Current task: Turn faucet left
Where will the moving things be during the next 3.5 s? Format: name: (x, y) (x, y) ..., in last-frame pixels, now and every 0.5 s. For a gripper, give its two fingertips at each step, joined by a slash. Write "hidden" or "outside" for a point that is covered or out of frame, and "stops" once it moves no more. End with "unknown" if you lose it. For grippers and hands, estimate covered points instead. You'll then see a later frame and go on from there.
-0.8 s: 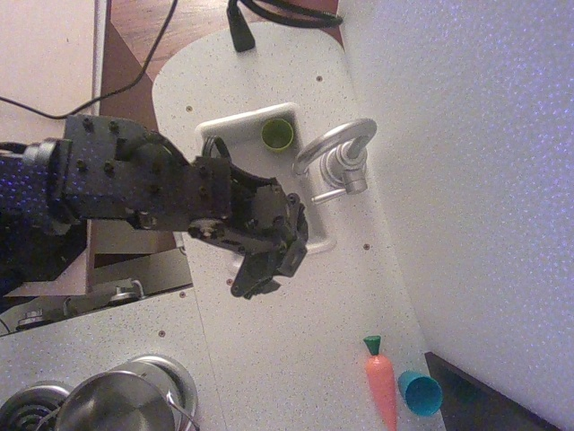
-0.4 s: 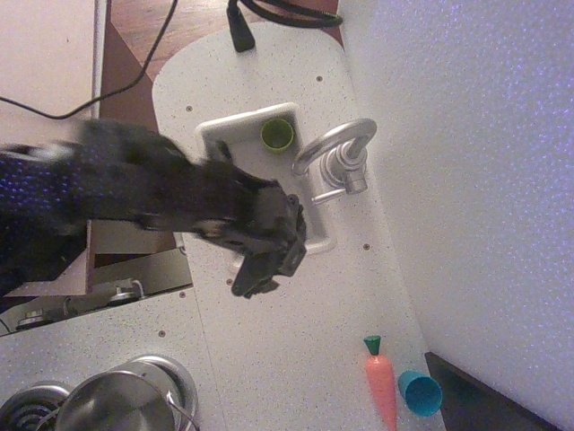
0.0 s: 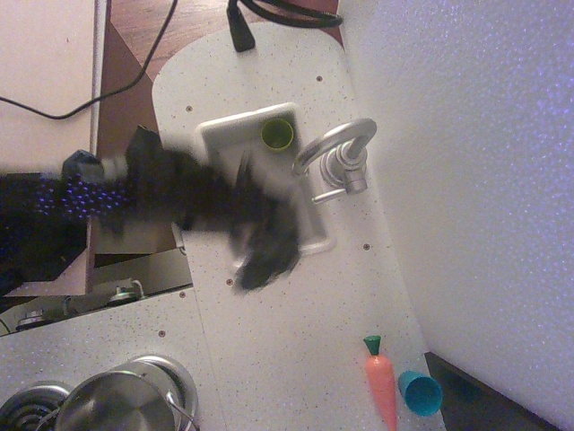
silver faucet: (339, 159) (339, 159) (339, 159) (338, 155) (339, 145) (342, 138) stops
black robot gripper: (273, 275)/(280, 269) (283, 254)/(290, 249) (315, 226)/(322, 220) (312, 172)/(318, 164) (288, 80)/(294, 73) (299, 53)/(306, 47) (283, 57)/(288, 51) (255, 140)/(260, 133)

